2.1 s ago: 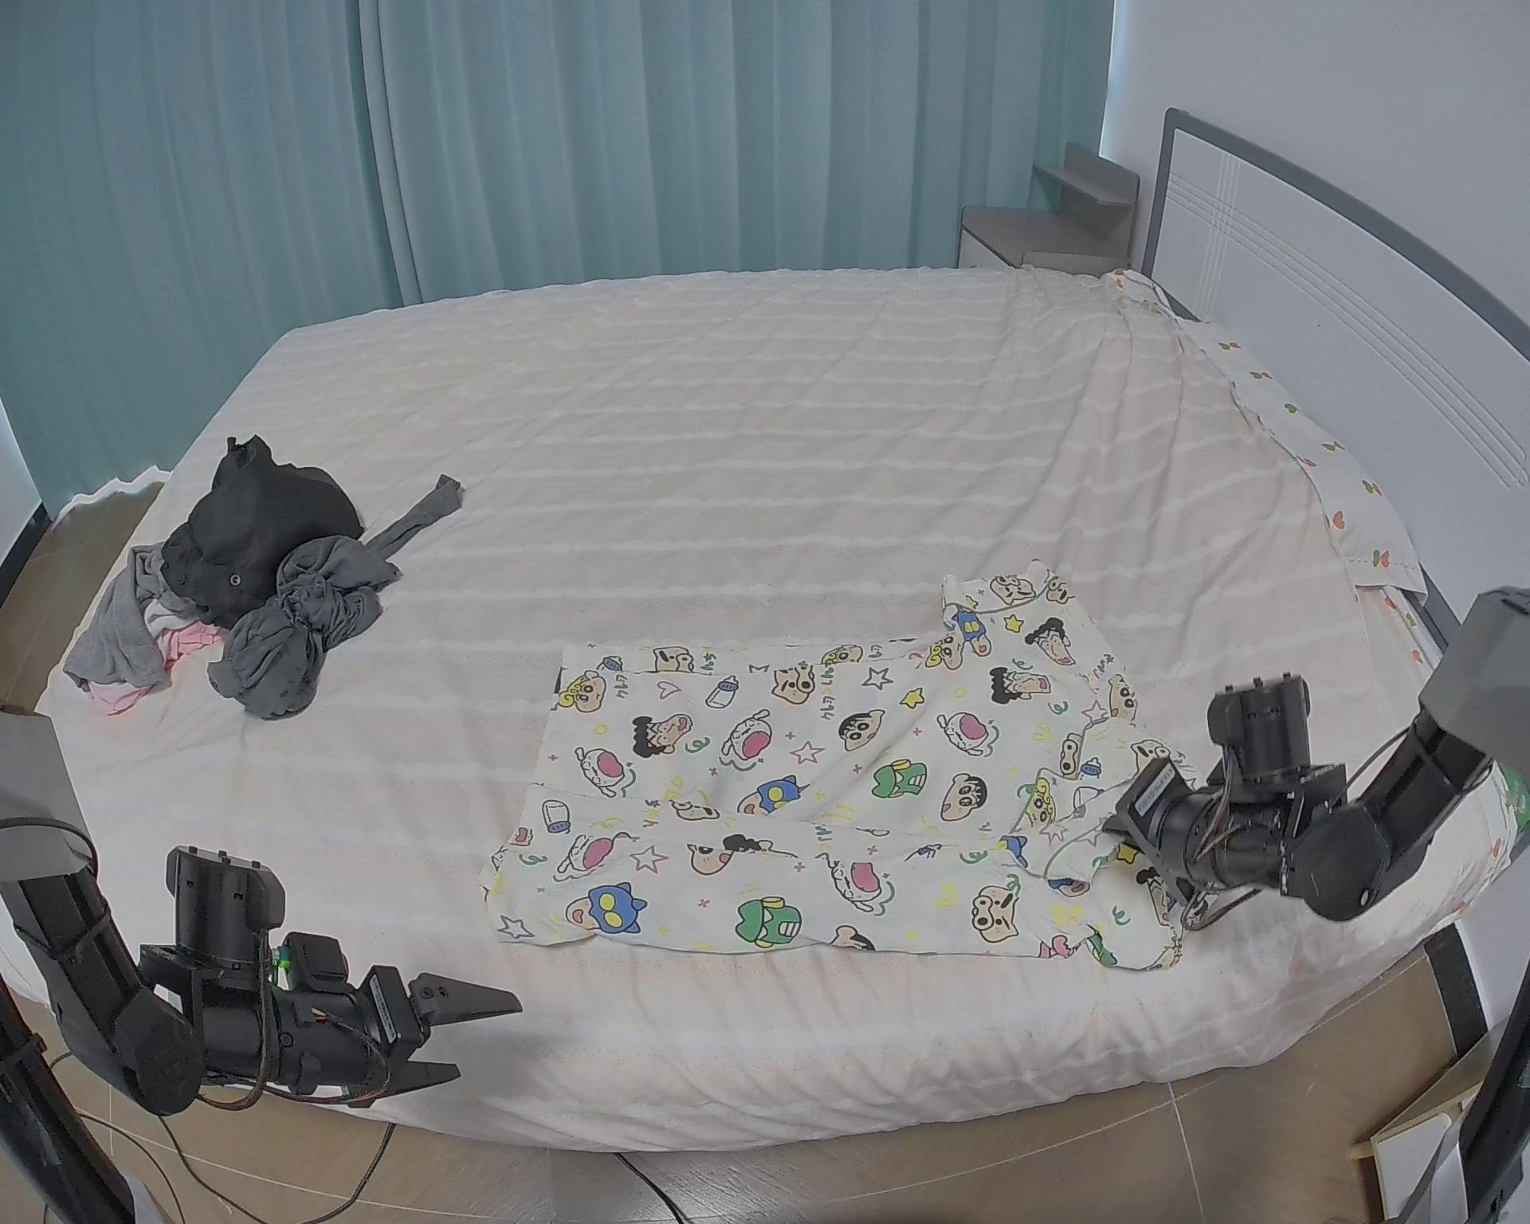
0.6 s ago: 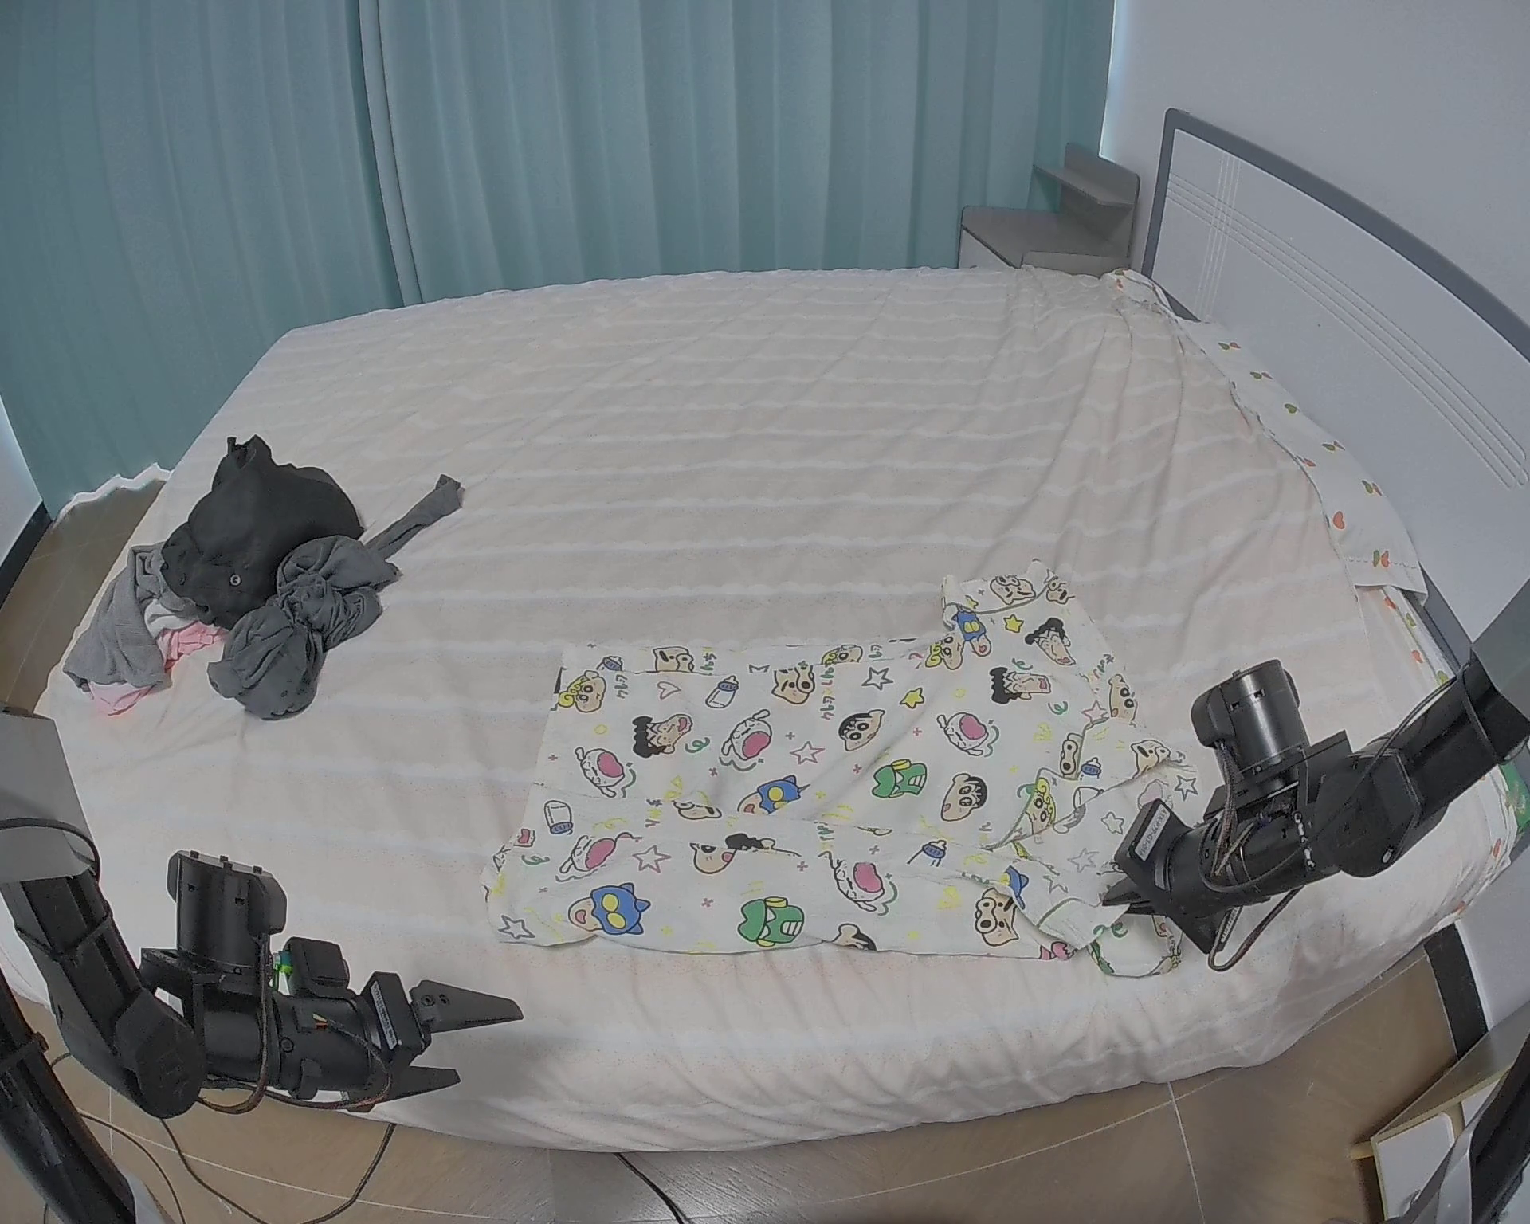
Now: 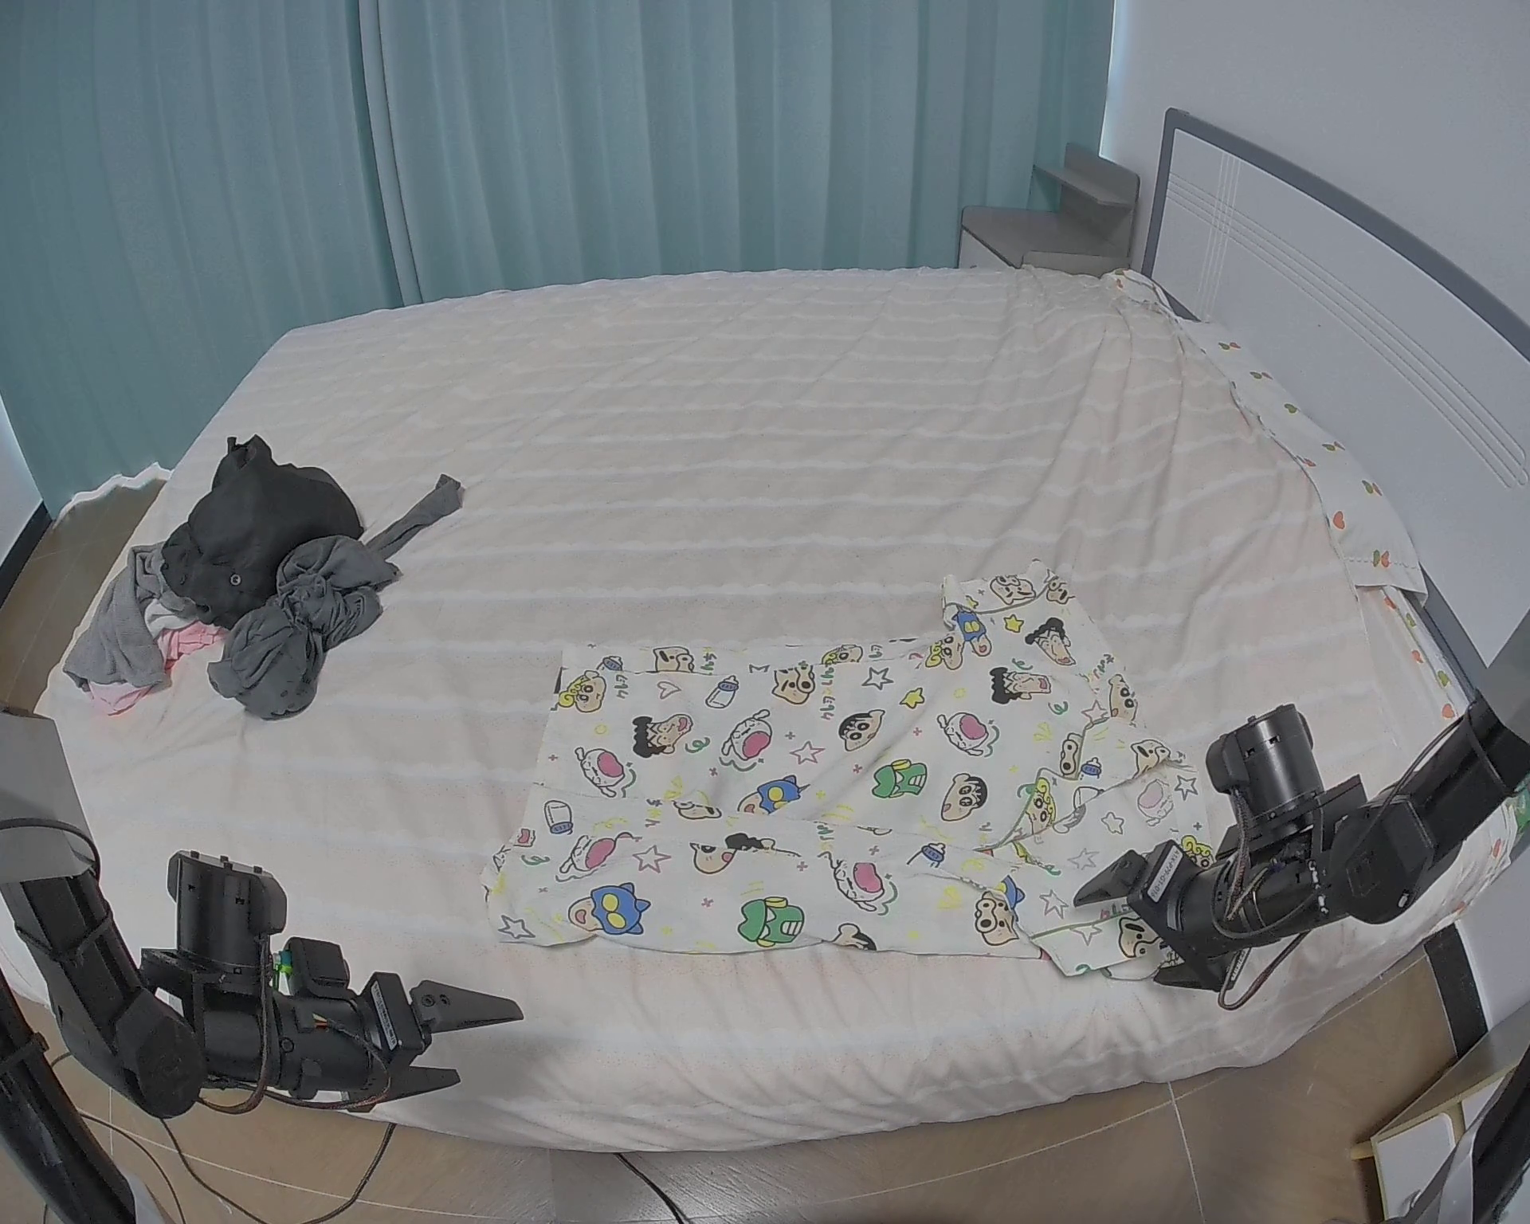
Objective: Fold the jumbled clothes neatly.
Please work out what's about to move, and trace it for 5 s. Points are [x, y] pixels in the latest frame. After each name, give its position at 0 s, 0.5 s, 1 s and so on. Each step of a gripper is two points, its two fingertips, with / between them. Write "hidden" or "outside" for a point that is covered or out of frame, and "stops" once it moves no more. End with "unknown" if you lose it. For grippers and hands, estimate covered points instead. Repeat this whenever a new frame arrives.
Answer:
white cartoon-print pajama shirt: [851, 794] [851, 794] [851, 794] [851, 794] [851, 794] [851, 794] [851, 794] [852, 798] [854, 824] [857, 859] [861, 893]
robot's right gripper: [1078, 889]/[1153, 964] [1088, 833]/[1156, 920] [1084, 854]/[1144, 933] [1092, 837]/[1152, 919] [1009, 848]/[1080, 924] [981, 844]/[1051, 917] [1025, 807]/[1090, 888] [1145, 755]/[1190, 848] [1171, 745]/[1210, 840] stops

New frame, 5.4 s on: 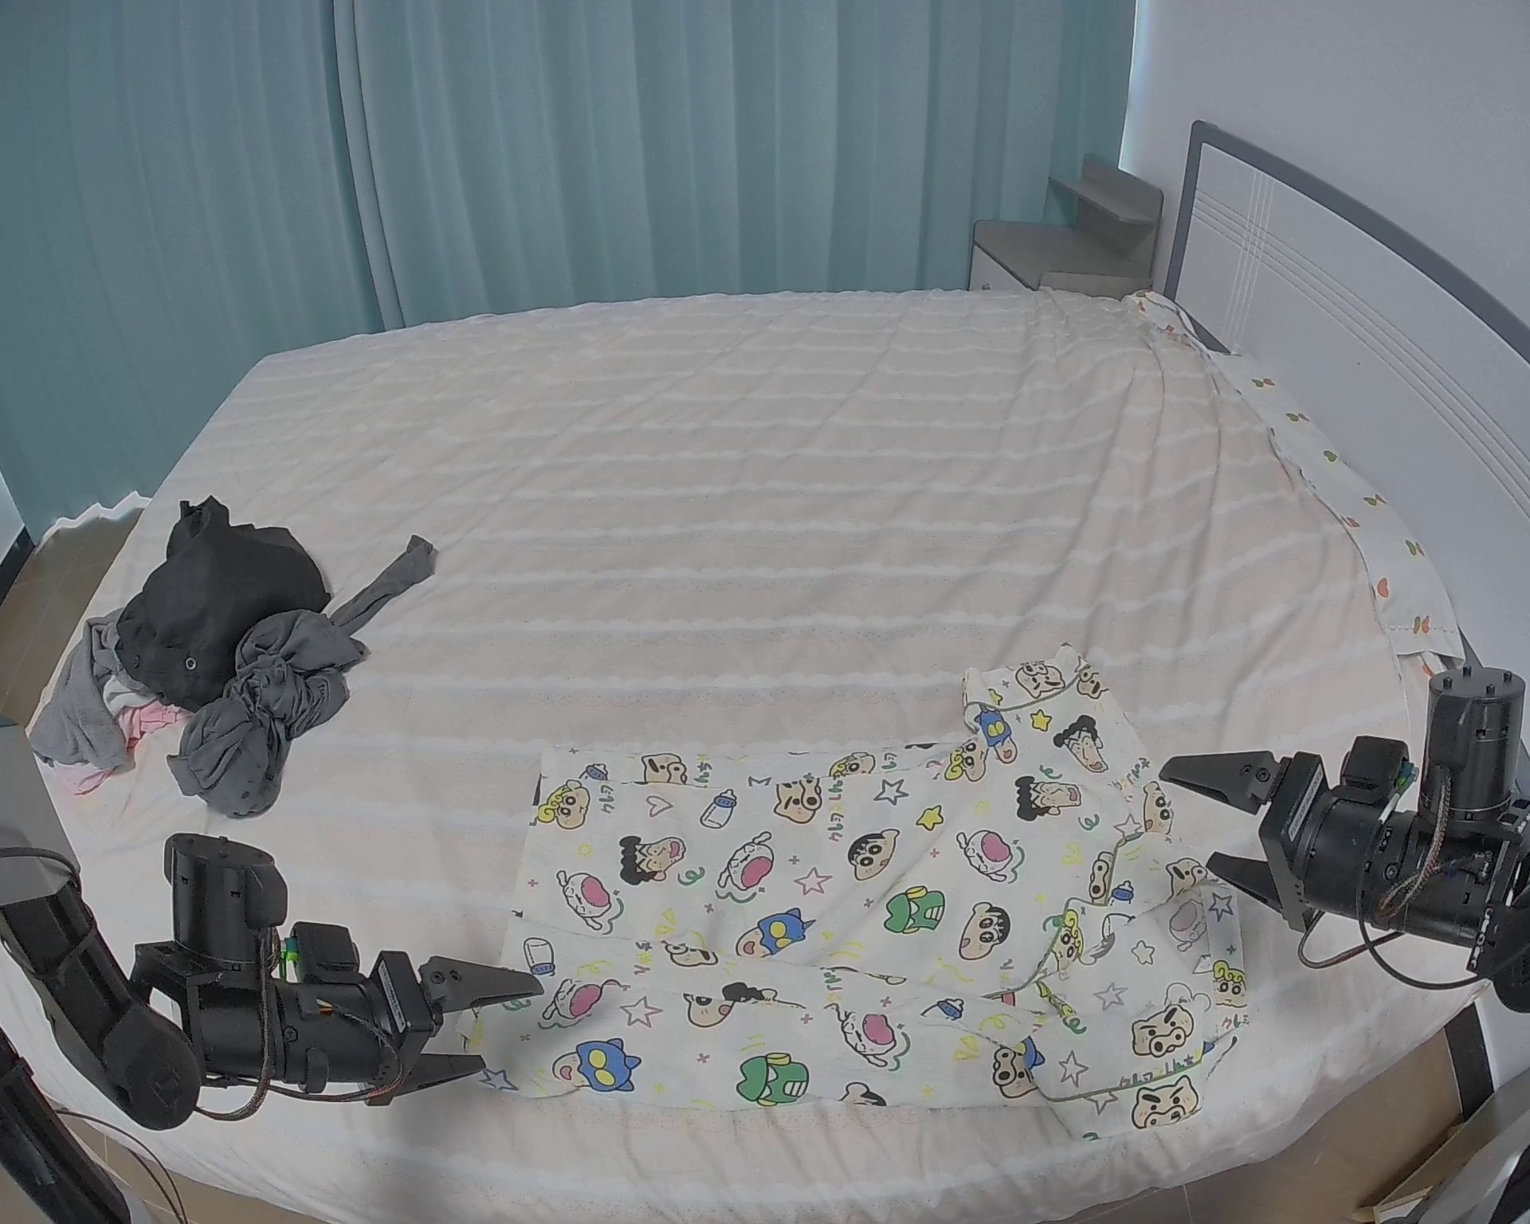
white cartoon-print pajama shirt: [863, 920] [865, 962] [846, 980] [827, 988] [814, 990] [801, 992] stops
robot's left gripper: [480, 1059]/[532, 986] [480, 1060]/[532, 988] [481, 1060]/[533, 988] [478, 1054]/[531, 983] [400, 885]/[480, 852] [412, 821]/[503, 813] [467, 842]/[555, 830] [516, 833]/[522, 832] [504, 813]/[508, 812] [495, 794]/[500, 793] [495, 795]/[499, 794]
robot's right gripper: [1168, 759]/[1210, 849] [1167, 764]/[1210, 852] [1166, 767]/[1209, 854] [1164, 770]/[1208, 858] [1157, 777]/[1202, 863] [1149, 786]/[1195, 870] [1142, 797]/[1190, 880] [1130, 768]/[1185, 844] [1076, 712]/[1149, 767] [1008, 723]/[1084, 766] [1008, 740]/[1031, 752]

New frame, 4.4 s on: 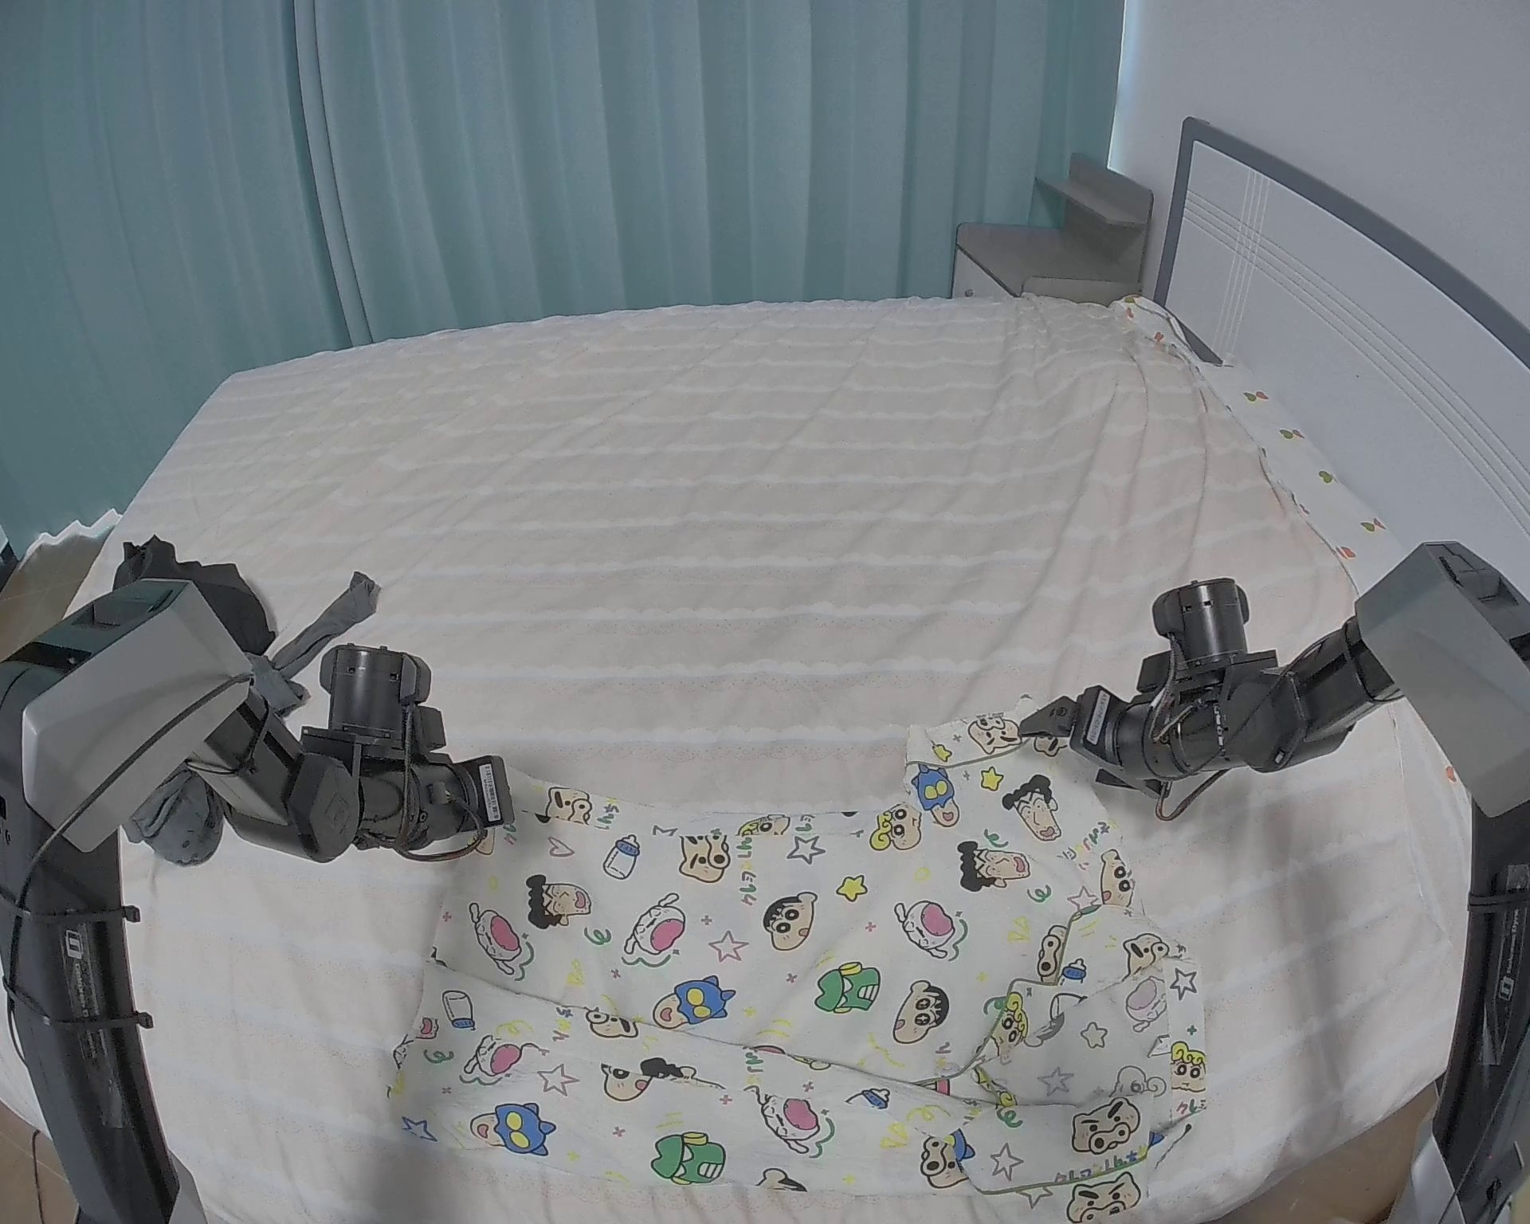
white cartoon-print pajama shirt: [801, 987] [801, 987] [801, 982] [801, 975] [800, 983] [799, 999] [799, 1020] [799, 1040] [799, 1047] stops
robot's left gripper: [495, 795]/[499, 794] [495, 794]/[499, 792] [489, 789]/[493, 788] [482, 775]/[486, 774] [478, 786]/[482, 786] [471, 814]/[476, 814] [461, 854]/[466, 854] [463, 915]/[468, 916] [466, 953]/[471, 954] [474, 1003]/[479, 1004] [432, 979]/[524, 1005]
robot's right gripper: [1021, 721]/[1095, 765] [988, 733]/[1041, 760] [1041, 732]/[1044, 733] [1065, 701]/[1069, 703] [1075, 726]/[1078, 729] [1102, 788]/[1104, 790] [1115, 871]/[1118, 872] [1116, 959]/[1119, 960] [1116, 1014]/[1118, 1014] [1114, 1040]/[1117, 1040] [1088, 1051]/[1142, 1047]

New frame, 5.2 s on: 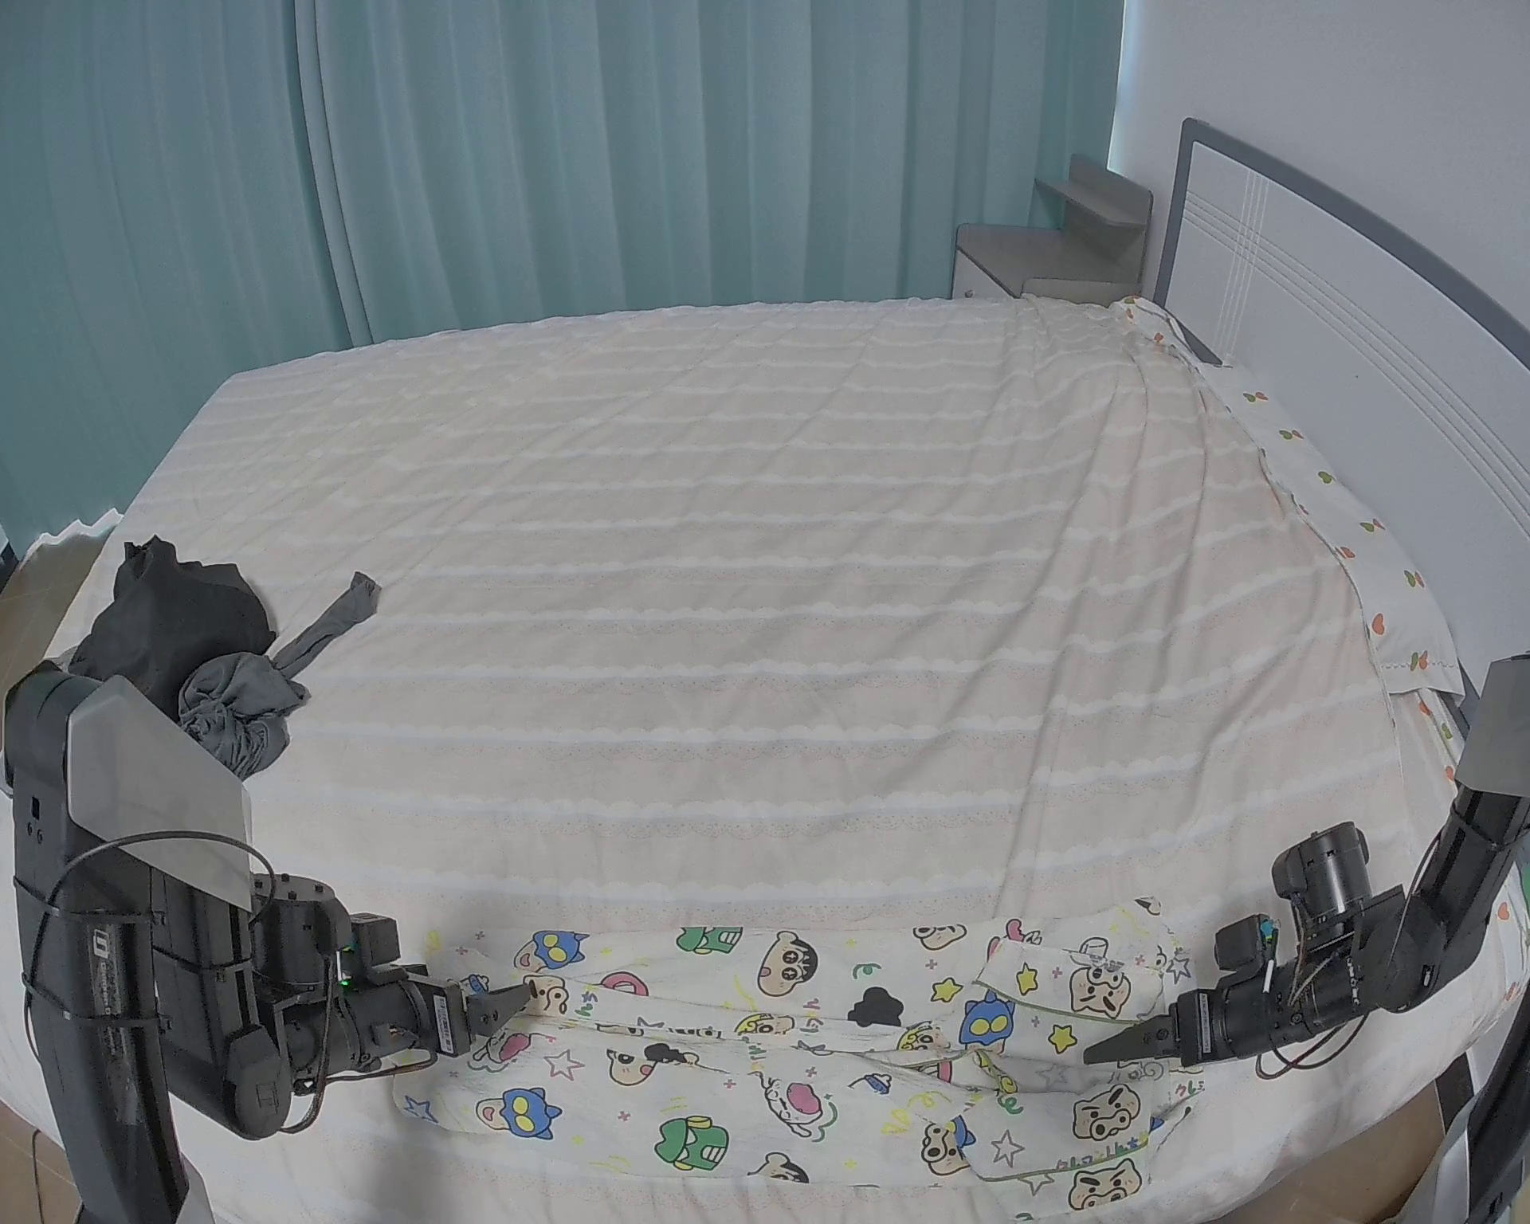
robot's left gripper: [426, 970]/[520, 989] [380, 947]/[453, 923] [433, 979]/[445, 904] [422, 987]/[421, 906] stops
robot's right gripper: [1085, 1048]/[1154, 1043] [1148, 963]/[1215, 961] [1100, 931]/[1170, 916] [1058, 959]/[1130, 916] [1044, 982]/[1115, 937] [1063, 975]/[1080, 964] [1077, 974]/[1080, 972] [1053, 1003]/[1124, 956] [1059, 1017]/[1130, 968] [1098, 1010]/[1101, 1007] [1096, 981]/[1099, 978]

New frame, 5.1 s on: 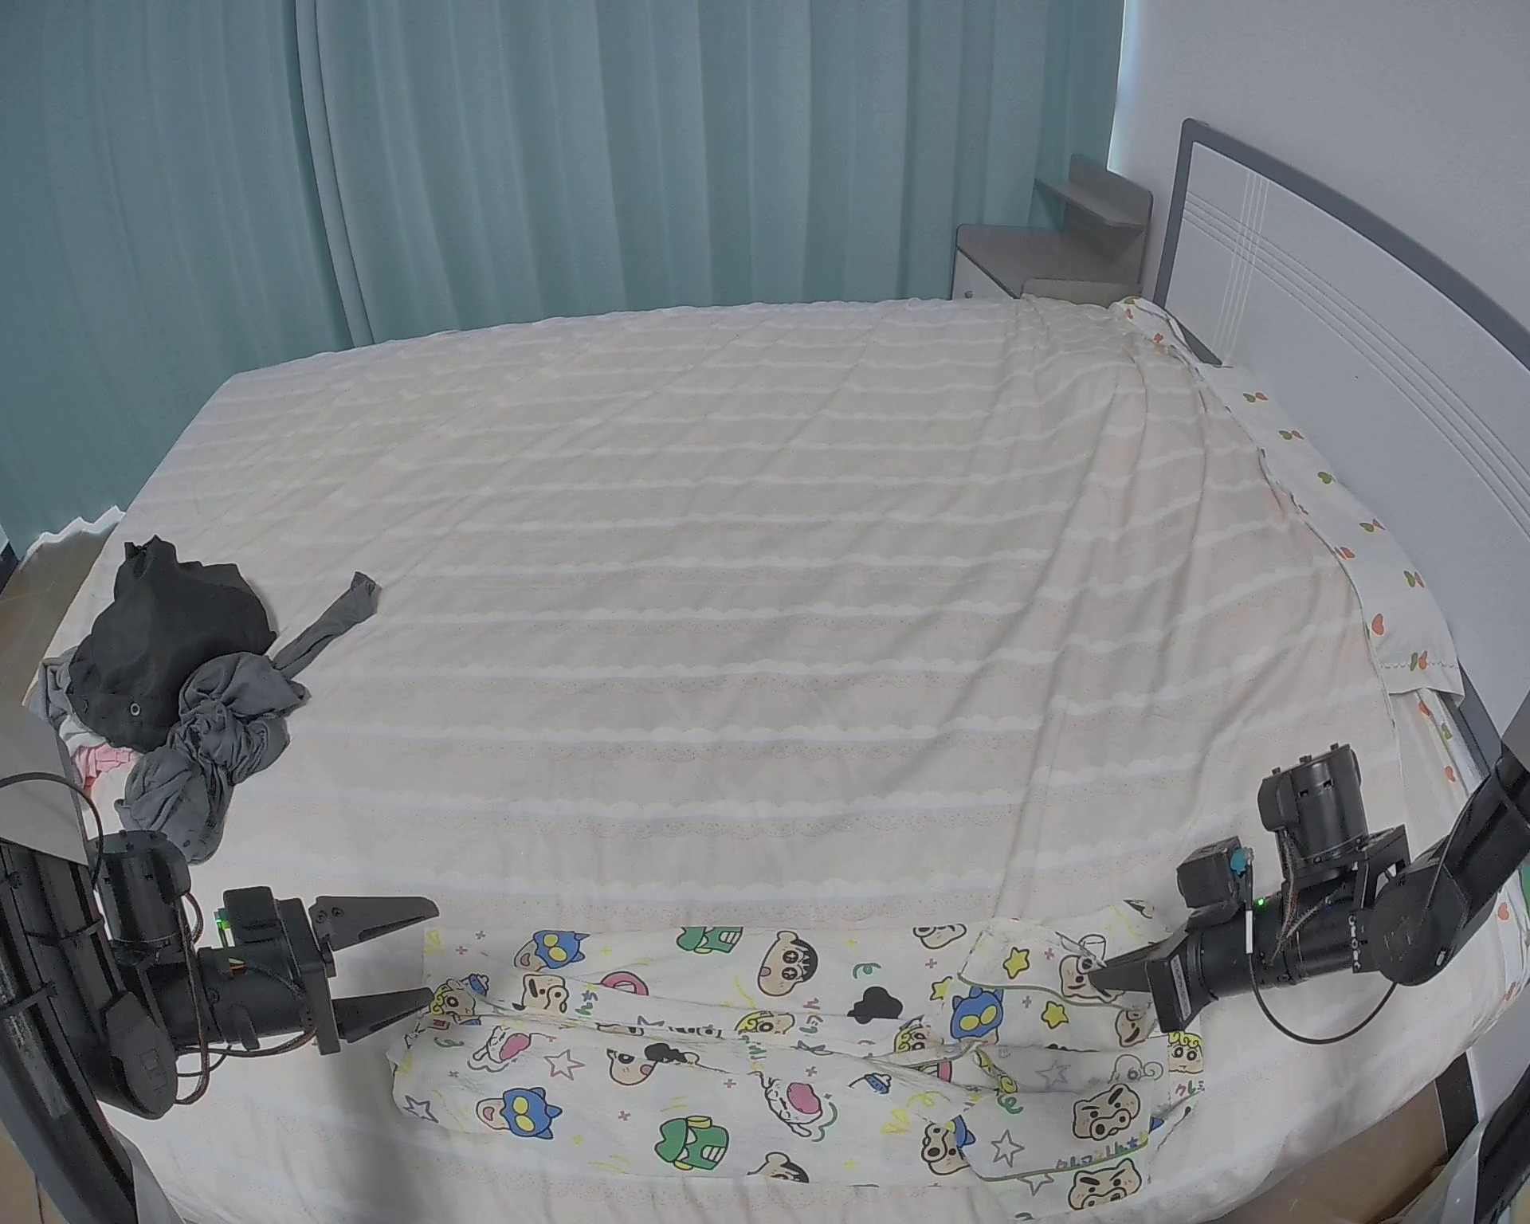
robot's left gripper: [423, 989]/[423, 908] [423, 989]/[422, 908] [423, 989]/[422, 908] [423, 989]/[423, 908] [423, 989]/[423, 908] [423, 989]/[423, 908] [410, 966]/[413, 887] [369, 798]/[384, 752] [332, 677]/[381, 644] [293, 835]/[384, 801] [388, 999]/[468, 930]
robot's right gripper: [1091, 967]/[1094, 964] [1069, 924]/[1073, 921] [1051, 924]/[1081, 905] [1042, 896]/[1122, 857] [1005, 976]/[1084, 934] [1003, 981]/[1084, 954] [1060, 944]/[1134, 930] [1203, 913]/[1245, 925] [1245, 926]/[1272, 924] [1241, 955]/[1265, 945] [1236, 976]/[1259, 958]

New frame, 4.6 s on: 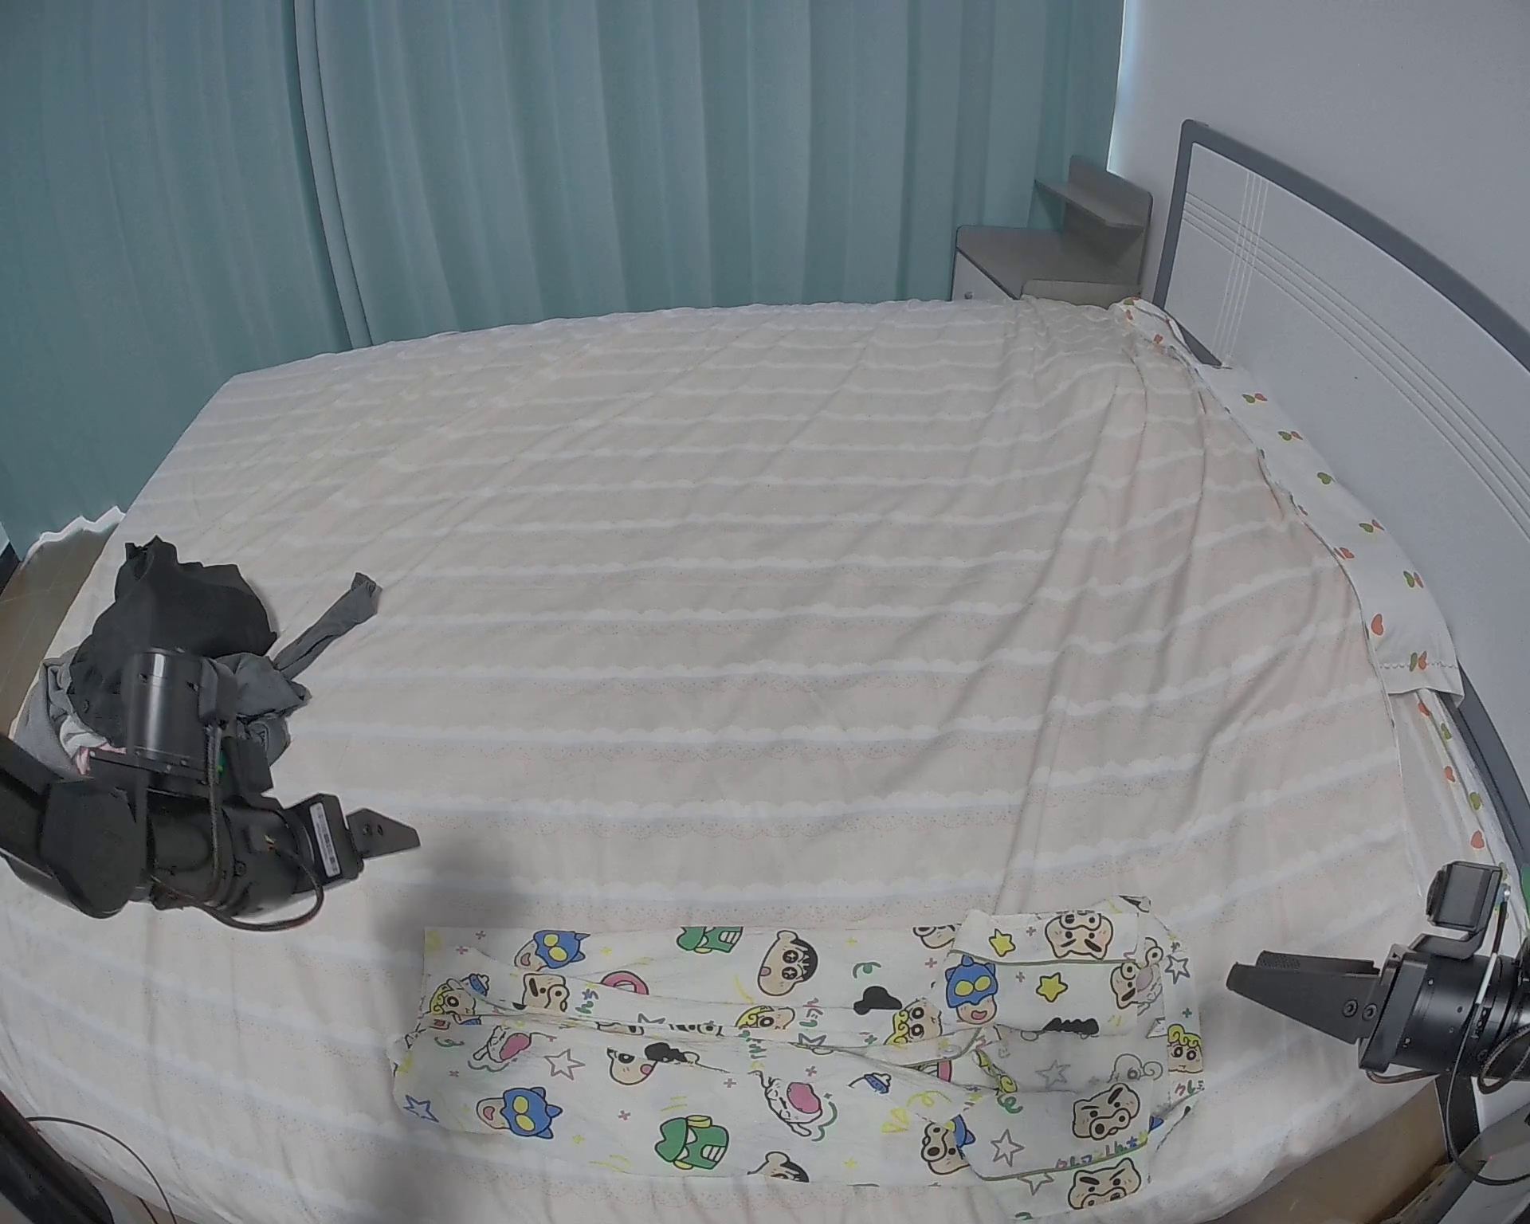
robot's left gripper: [312, 876]/[405, 837] [401, 995]/[474, 918] [402, 1009]/[472, 932] [428, 973]/[446, 954] [423, 950]/[427, 946] [408, 989]/[417, 983] [374, 1010]/[469, 977] [374, 978]/[466, 958] [370, 971]/[462, 969] [403, 1012]/[498, 1020] [433, 1015]/[500, 1021]
robot's right gripper: [1240, 962]/[1264, 949] [1235, 977]/[1258, 958] [1228, 993]/[1250, 967] [1229, 992]/[1250, 966] [1232, 991]/[1253, 964] stops

